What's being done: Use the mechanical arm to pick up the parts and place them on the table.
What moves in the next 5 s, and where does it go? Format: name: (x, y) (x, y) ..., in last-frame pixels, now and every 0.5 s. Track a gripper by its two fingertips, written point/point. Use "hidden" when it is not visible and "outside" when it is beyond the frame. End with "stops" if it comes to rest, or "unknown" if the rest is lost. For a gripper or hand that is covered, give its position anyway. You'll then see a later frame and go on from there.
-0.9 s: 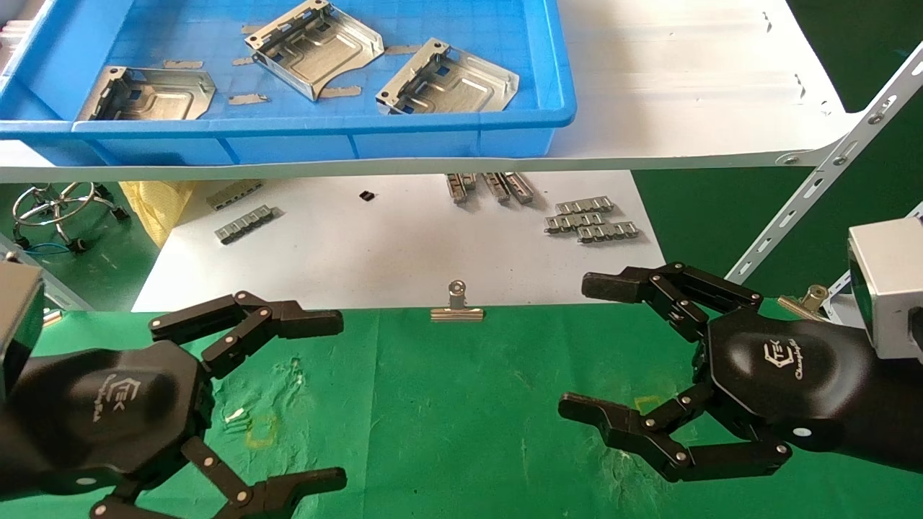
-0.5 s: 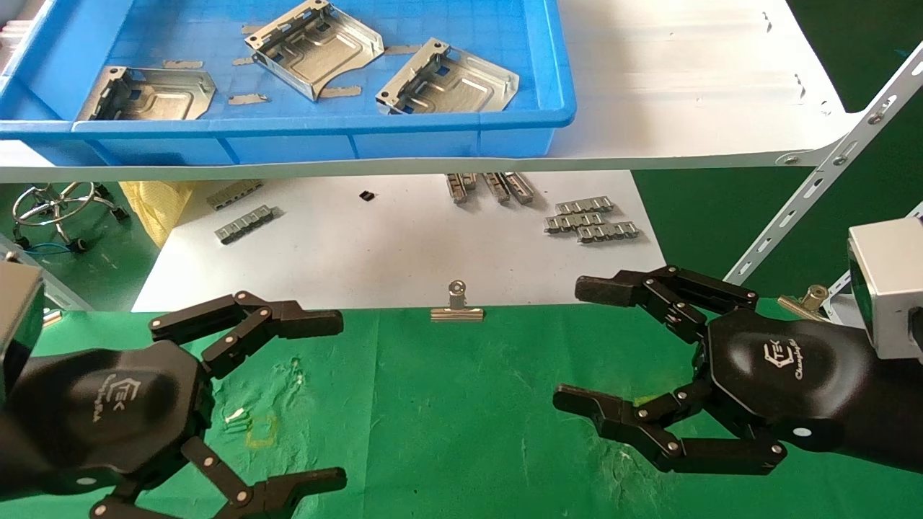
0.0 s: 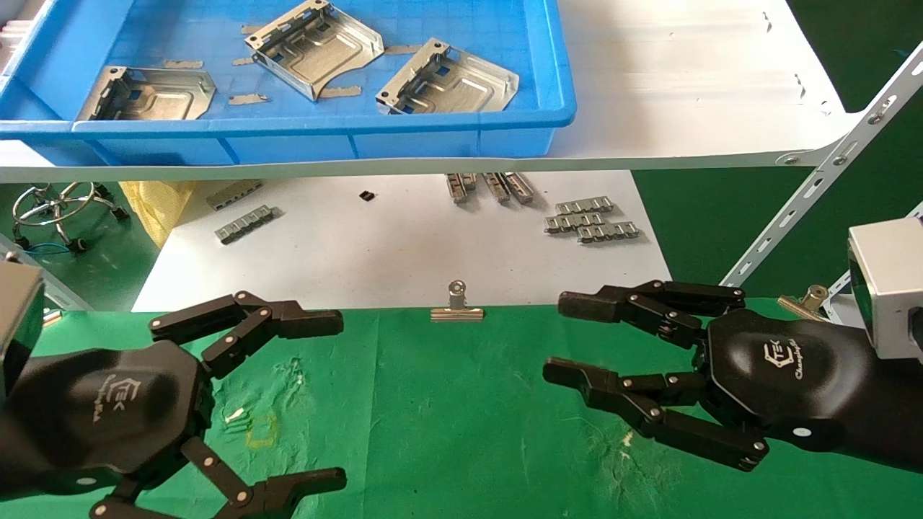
stamped metal bracket plate: (314, 49) (314, 49) (314, 49) (314, 49) (315, 49) (316, 49) (330, 71) (361, 125) (382, 203) (317, 440) (270, 431)
robot's left gripper: (341, 459)/(338, 330) (341, 455)/(338, 325) (363, 199)/(338, 98) outside (330, 4)/outside (315, 26)/outside (300, 12)/(284, 1) outside (378, 123)/(376, 109) (320, 343)/(321, 331) (275, 383)/(276, 373)
robot's right gripper: (555, 368)/(565, 294) (550, 341)/(554, 314) (550, 330)/(551, 324) (550, 330)/(551, 324) (550, 330)/(551, 324) (550, 330)/(551, 324) (550, 337)/(552, 318) (552, 360)/(560, 300) (563, 387)/(576, 283) (569, 397)/(582, 277) (569, 398)/(583, 277)

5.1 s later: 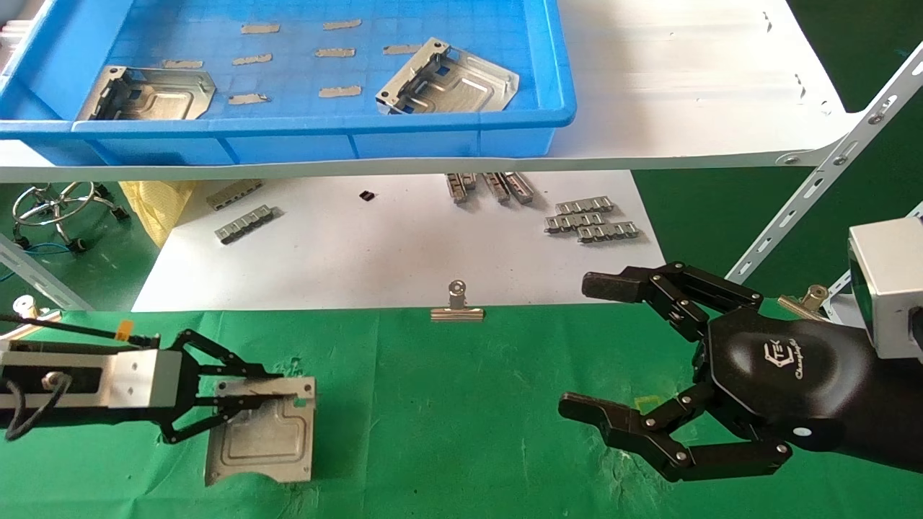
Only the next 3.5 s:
robot's left gripper: (272, 386)/(273, 376) (278, 393)/(279, 379) (288, 395)/(283, 361) (294, 403)/(284, 344) (313, 398)/(301, 324) (328, 397)/(317, 312) (337, 419)/(329, 314) (341, 464)/(339, 332)

